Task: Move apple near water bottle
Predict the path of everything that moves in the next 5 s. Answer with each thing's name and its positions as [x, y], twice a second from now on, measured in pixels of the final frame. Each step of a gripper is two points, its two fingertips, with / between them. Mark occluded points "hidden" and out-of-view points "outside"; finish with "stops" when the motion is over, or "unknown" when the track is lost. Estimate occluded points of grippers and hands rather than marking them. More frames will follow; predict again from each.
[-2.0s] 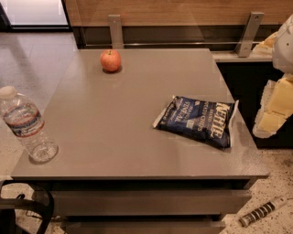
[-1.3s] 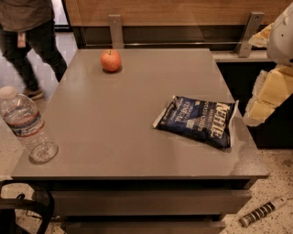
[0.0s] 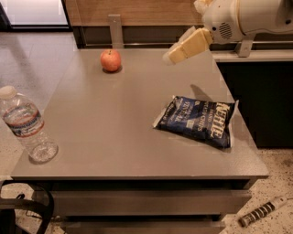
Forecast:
robot gripper: [166, 59]/[195, 4] [159, 53]/[188, 1] [151, 44]/[178, 0] [122, 36]/[150, 0] [99, 31]/[131, 0] [94, 41]/[126, 14] [92, 57]/[123, 31] [92, 62]/[121, 37] [92, 67]/[120, 44] [93, 71]/[115, 50] [96, 70]/[106, 57]

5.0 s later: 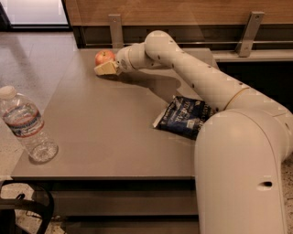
red apple: [106, 61] [105, 61] [104, 61] [104, 62] [108, 61] [115, 59] [116, 69] [106, 82] [103, 93] [100, 103] [94, 110]
robot gripper: [96, 70]/[106, 57] [96, 70]/[105, 57] [95, 70]/[104, 57] [95, 70]/[104, 58] [98, 70]/[108, 57] [104, 70]/[115, 55] [104, 80]/[116, 64] [94, 94]/[107, 76] [89, 107]/[103, 87] [87, 116]/[101, 95] [81, 123]/[95, 102]

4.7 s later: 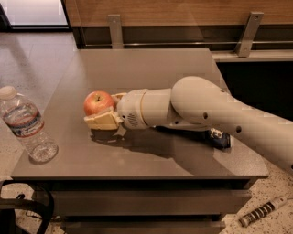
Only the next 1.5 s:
red apple: [99, 106] [92, 112] [86, 117] [85, 117]
robot gripper: [86, 119]/[100, 98] [78, 125]/[93, 104] [74, 130]/[87, 109] [73, 130]/[86, 109]

